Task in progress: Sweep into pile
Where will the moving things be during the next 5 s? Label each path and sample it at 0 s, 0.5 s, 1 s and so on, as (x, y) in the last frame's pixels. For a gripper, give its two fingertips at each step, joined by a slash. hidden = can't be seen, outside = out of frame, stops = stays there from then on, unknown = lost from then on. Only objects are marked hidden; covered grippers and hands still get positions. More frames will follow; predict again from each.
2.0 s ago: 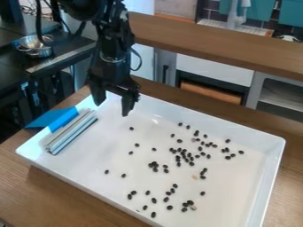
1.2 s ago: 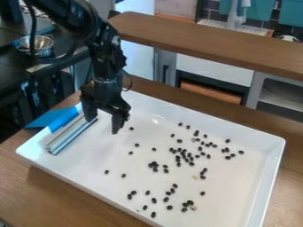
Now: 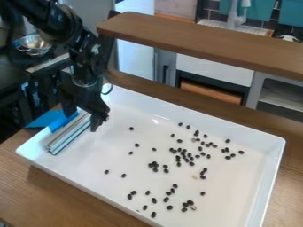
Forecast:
silver aluminum bar: (71, 132) (71, 132) (71, 132) (78, 136) (88, 144) (100, 153) (115, 165) (141, 179) (171, 196) (180, 202) (155, 173)
dark beans: (178, 166) (178, 166) (178, 166) (178, 166) (178, 166) (179, 166) (179, 166) (182, 168) (190, 173) (196, 177) (197, 177)
black robot gripper: (68, 117)/(93, 132) (65, 120)/(90, 135) (63, 124)/(85, 137) (70, 131)/(87, 141) (81, 138)/(96, 146) (94, 145)/(107, 153) (110, 157)/(123, 165) (135, 170)/(149, 179) (164, 186)/(180, 195) (173, 191)/(190, 199) (148, 163)/(164, 170)

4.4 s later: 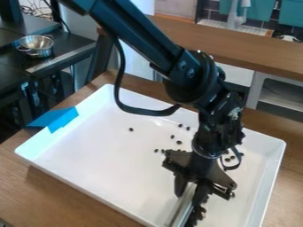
silver aluminum bar: (185, 208) (160, 179) (136, 150) (111, 120) (104, 119) (114, 127) (125, 133) (133, 136) (154, 145) (178, 156) (196, 166)
dark beans: (196, 177) (197, 177) (197, 177) (198, 177) (198, 177) (198, 177) (198, 177) (198, 177) (200, 178) (203, 179) (208, 181)
black robot gripper: (178, 196)/(196, 205) (153, 168)/(169, 176) (128, 141)/(143, 148) (103, 113)/(117, 119) (96, 112)/(109, 118) (107, 121)/(119, 127) (119, 127)/(131, 133) (128, 129)/(140, 136) (149, 138)/(162, 145) (173, 148)/(187, 156) (191, 158)/(206, 167)

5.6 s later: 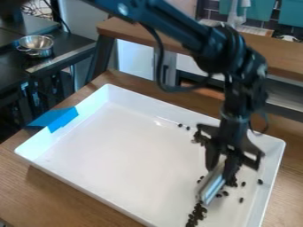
silver aluminum bar: (216, 178) (183, 136) (135, 102) (141, 119) (146, 135) (153, 141) (162, 142) (171, 143) (185, 150) (199, 157) (213, 163)
dark beans: (216, 184) (216, 185) (216, 185) (216, 185) (216, 185) (216, 185) (216, 185) (217, 185) (218, 186) (220, 187) (221, 188)
black robot gripper: (210, 171)/(226, 180) (177, 129)/(192, 135) (129, 96)/(143, 101) (134, 113)/(148, 119) (140, 129)/(153, 136) (147, 136)/(160, 143) (156, 136)/(169, 144) (166, 138)/(179, 145) (179, 144)/(192, 152) (192, 149)/(206, 158) (206, 155)/(219, 164)

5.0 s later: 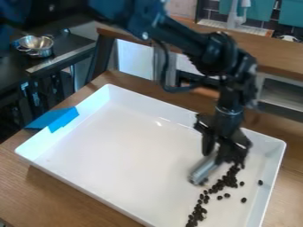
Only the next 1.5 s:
silver aluminum bar: (213, 163) (220, 169) (227, 175) (231, 178)
dark beans: (221, 188) (225, 190) (228, 192) (230, 193)
black robot gripper: (206, 155)/(219, 164) (213, 161)/(227, 169) (221, 166)/(236, 175) (225, 170)/(241, 178)

